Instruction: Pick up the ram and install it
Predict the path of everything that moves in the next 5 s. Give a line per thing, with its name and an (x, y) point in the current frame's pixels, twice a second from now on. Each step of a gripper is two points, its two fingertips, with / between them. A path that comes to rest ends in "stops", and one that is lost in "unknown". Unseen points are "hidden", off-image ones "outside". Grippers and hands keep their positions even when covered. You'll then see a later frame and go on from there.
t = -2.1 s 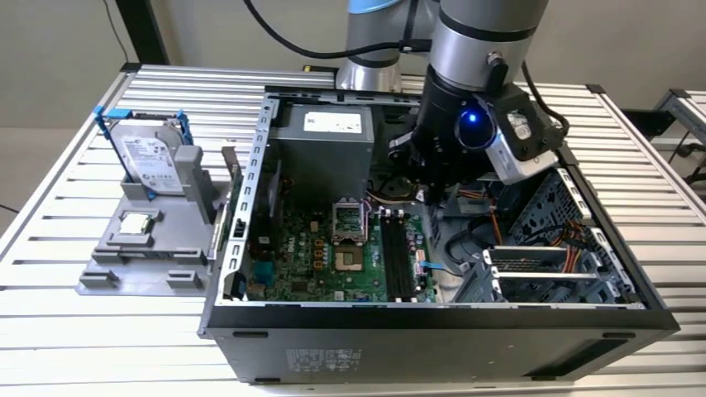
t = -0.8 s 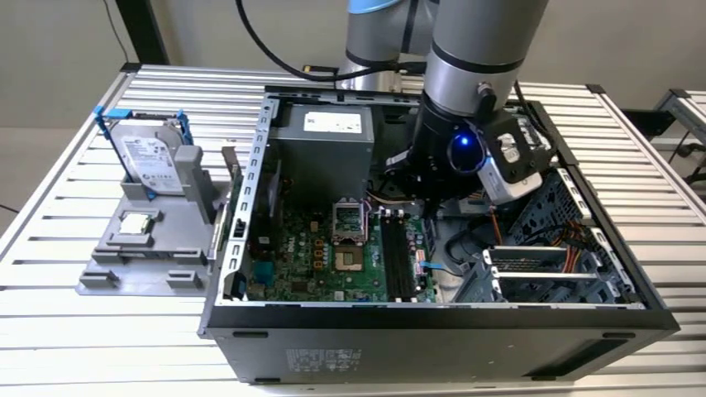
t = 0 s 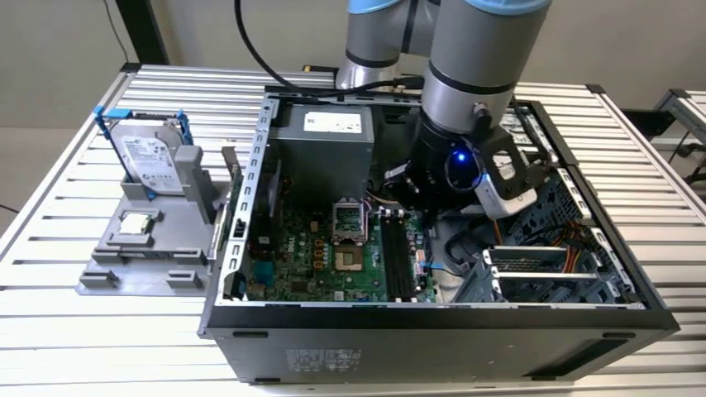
RAM stick: (424, 226) (422, 231) (420, 236) (418, 240) (417, 243) (415, 246) stops
gripper: (425, 226)/(425, 226) (424, 232)/(424, 232) (422, 237)/(422, 237) (421, 238)/(421, 238) (419, 242)/(419, 242) (416, 247)/(416, 247) (414, 251)/(414, 251) stops

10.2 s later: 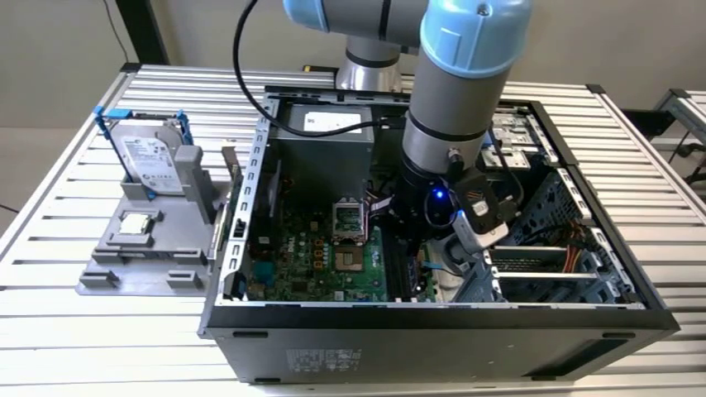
gripper: (410, 253)/(410, 253) (410, 254)/(410, 254) (410, 254)/(410, 254) (410, 255)/(410, 255) (410, 255)/(410, 255) (442, 250)/(381, 249) (442, 250)/(381, 249) (445, 244)/(382, 243) (449, 236)/(384, 236) (449, 237)/(384, 236) (415, 243)/(415, 243)

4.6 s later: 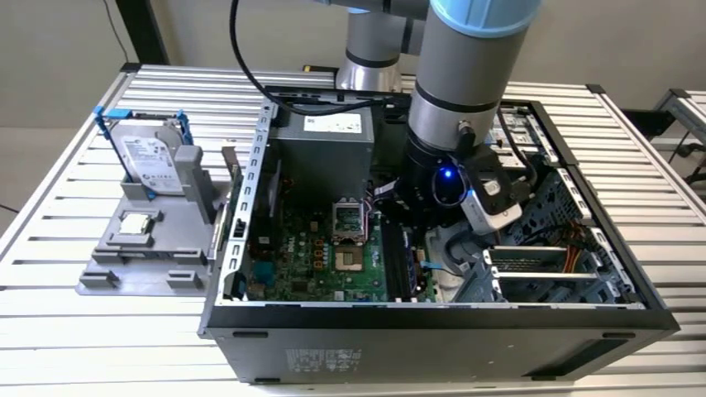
gripper: (431, 240)/(400, 239) (415, 243)/(415, 243) (415, 243)/(415, 243) (415, 243)/(415, 243) (415, 243)/(415, 243) stops

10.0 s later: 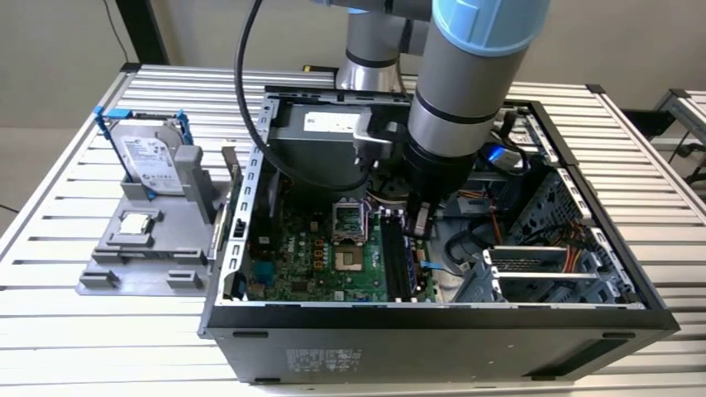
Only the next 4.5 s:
gripper: (411, 234)/(411, 234) (410, 236)/(410, 236) (409, 236)/(409, 236) (410, 237)/(410, 237) (411, 242)/(411, 242) (410, 245)/(410, 245) (409, 246)/(409, 246) (409, 249)/(409, 249) (411, 242)/(411, 242) (414, 233)/(414, 233)

